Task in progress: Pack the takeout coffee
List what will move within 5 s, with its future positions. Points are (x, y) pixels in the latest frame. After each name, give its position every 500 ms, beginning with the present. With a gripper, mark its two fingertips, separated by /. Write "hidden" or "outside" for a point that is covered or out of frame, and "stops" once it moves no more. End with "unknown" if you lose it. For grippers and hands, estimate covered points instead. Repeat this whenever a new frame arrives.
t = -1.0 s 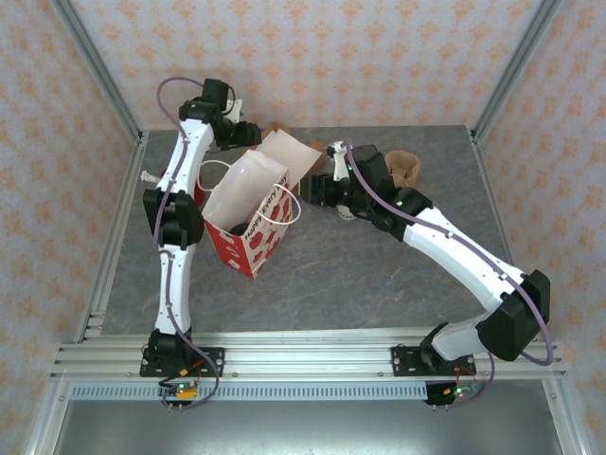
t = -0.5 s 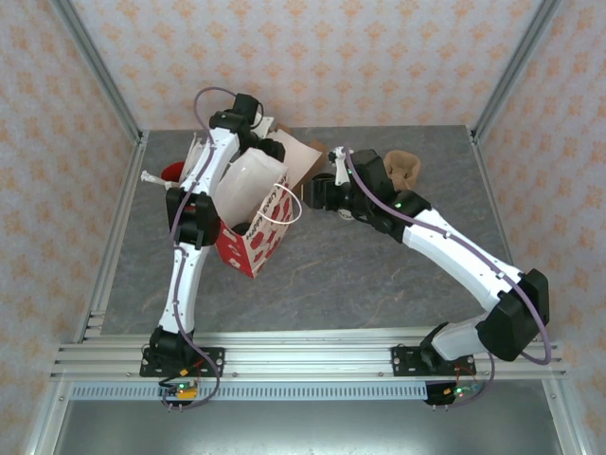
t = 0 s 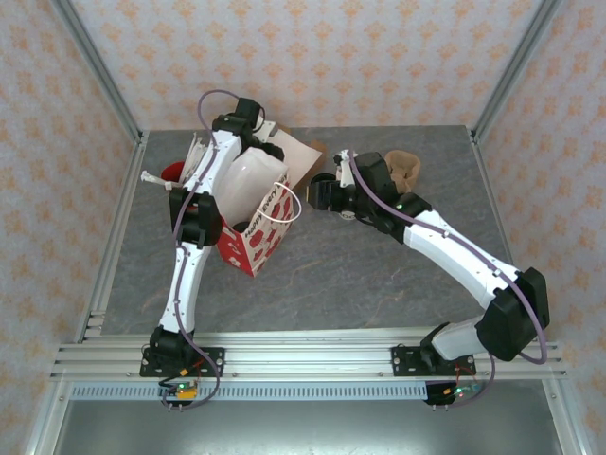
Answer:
red and white paper bag: (248, 212) (249, 212) (249, 212) (250, 212) (259, 214) (278, 217) (290, 218) stops
coffee cup with black lid: (243, 236) (243, 235) (243, 235) (244, 235) (252, 236) (269, 238) (278, 239) stops
robot's left gripper: (261, 161)/(278, 163) (257, 155)/(273, 157) (253, 140)/(269, 142) (249, 139)/(265, 140) (247, 135)/(264, 136) (247, 139)/(263, 139) (256, 150)/(273, 153) (253, 159)/(271, 161) (256, 159)/(273, 161) (259, 161)/(273, 164) (260, 166)/(269, 168)
robot's right gripper: (311, 191)/(330, 190) (310, 194)/(329, 192) (283, 193)/(299, 191) (284, 203)/(287, 203) (294, 200)/(295, 200) (314, 202)/(315, 202) (326, 203)/(336, 204) (327, 187)/(352, 189) (324, 184)/(349, 187) (321, 174)/(347, 177) (320, 174)/(347, 178)

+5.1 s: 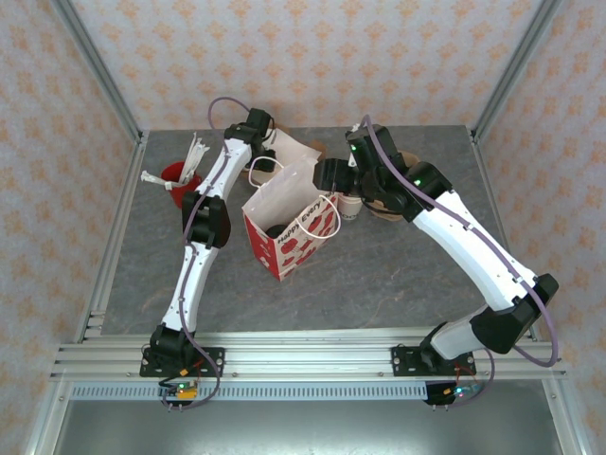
white napkin: (281, 159) (282, 158) (279, 143) (272, 118) (259, 86) (273, 162) (282, 185) (283, 200) stops
robot's left gripper: (261, 167)/(268, 168) (264, 168)/(265, 168) (263, 156)/(263, 156) (254, 116)/(254, 116) (236, 88)/(236, 88) (248, 160)/(248, 160) (265, 182)/(267, 184) (256, 177)/(273, 189) (173, 186)/(214, 185) (153, 226)/(190, 216) (172, 219)/(206, 213)
robot's right gripper: (320, 174)/(347, 178) (319, 175)/(345, 178) (319, 175)/(345, 178) (325, 166)/(352, 169) (341, 158)/(371, 158) (359, 167)/(389, 167) (358, 172)/(389, 171) (357, 173)/(387, 172) (382, 179)/(423, 182) (431, 209)/(466, 221) (426, 215)/(459, 226)

